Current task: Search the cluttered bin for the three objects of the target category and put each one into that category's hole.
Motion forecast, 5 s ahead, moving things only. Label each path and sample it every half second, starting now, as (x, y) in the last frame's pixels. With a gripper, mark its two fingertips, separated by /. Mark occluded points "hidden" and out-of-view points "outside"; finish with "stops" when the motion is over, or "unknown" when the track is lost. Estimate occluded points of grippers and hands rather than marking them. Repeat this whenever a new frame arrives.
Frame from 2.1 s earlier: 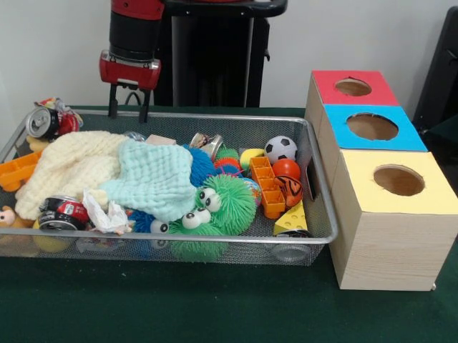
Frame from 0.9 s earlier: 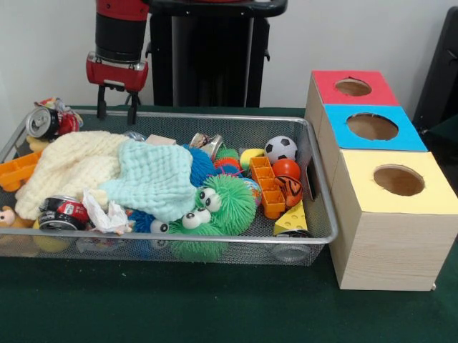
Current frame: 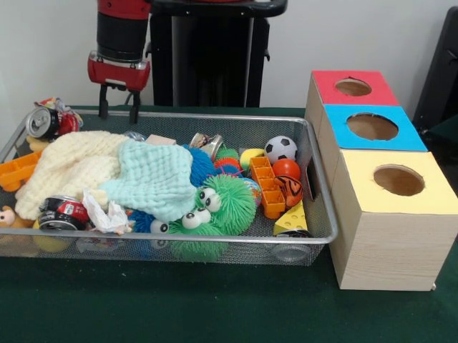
gripper: (126, 122)/(104, 118) (132, 123)/(109, 119) (142, 126)/(120, 122) (142, 126)/(120, 123) (140, 126)/(117, 122) (140, 126)/(117, 122) (140, 126)/(117, 122) (139, 126)/(117, 122) (126, 126)/(104, 122) (132, 129)/(110, 125) (146, 132)/(124, 128)

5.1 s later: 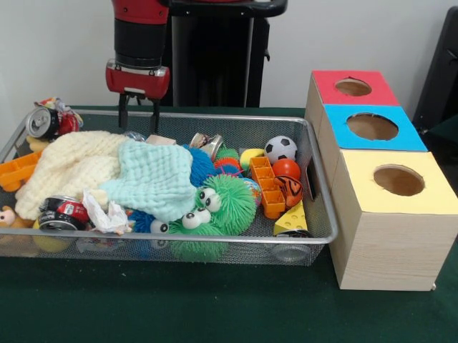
gripper: (146, 132)/(124, 128) (143, 131)/(121, 128) (139, 131)/(117, 128) (142, 134)/(120, 130) (143, 135)/(122, 132) (140, 135)/(118, 132) (139, 135)/(117, 132) (139, 136)/(117, 132) (137, 136)/(115, 133) (136, 137)/(114, 133) (133, 137)/(112, 133)

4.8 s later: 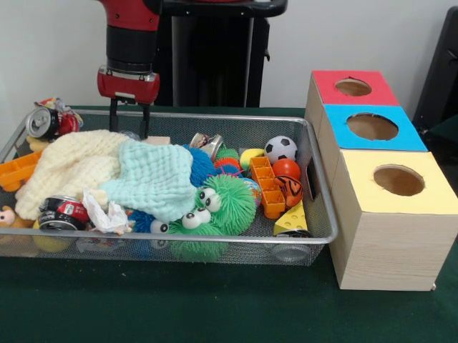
gripper: (136, 137)/(114, 133) (130, 136)/(108, 133) (128, 136)/(107, 132) (129, 136)/(108, 133) (131, 137)/(109, 134) (129, 138)/(108, 134) (130, 139)/(108, 136) (128, 146)/(106, 143) (127, 149)/(105, 146) stops

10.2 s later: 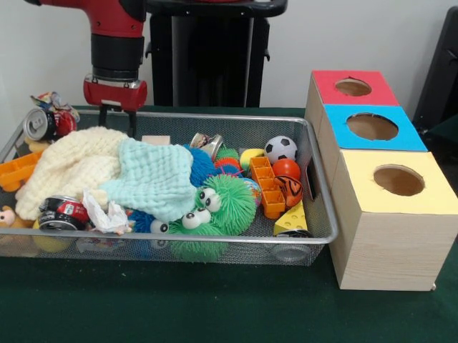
gripper: (124, 145)/(104, 142) (120, 132)/(104, 130) (98, 125)/(98, 125) (92, 122)/(92, 122) (105, 124)/(82, 120) (106, 124)/(83, 120) (106, 126)/(82, 122) (96, 119)/(74, 115) (100, 117)/(76, 113) (111, 118)/(87, 115) (141, 132)/(116, 129)

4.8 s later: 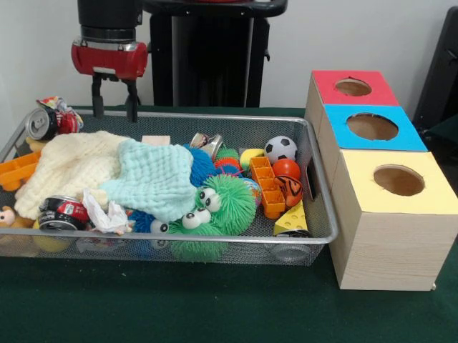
cream cloth: (77, 171) (77, 171) (77, 171) (77, 171) (77, 171) (77, 171) (77, 171) (77, 171) (78, 166) (79, 152) (80, 140)
mint green cloth: (152, 179) (152, 179) (152, 179) (152, 179) (152, 179) (152, 179) (152, 179) (152, 179) (151, 176) (149, 171) (149, 169)
gripper: (122, 121)/(97, 118) (145, 137)/(121, 136) (114, 138)/(92, 136) (100, 136)/(79, 134) (135, 143)/(113, 142) (140, 144)/(118, 144) (126, 143)/(123, 143) (121, 142)/(121, 142) (108, 121)/(108, 121) (98, 82)/(98, 82) (107, 57)/(107, 57)

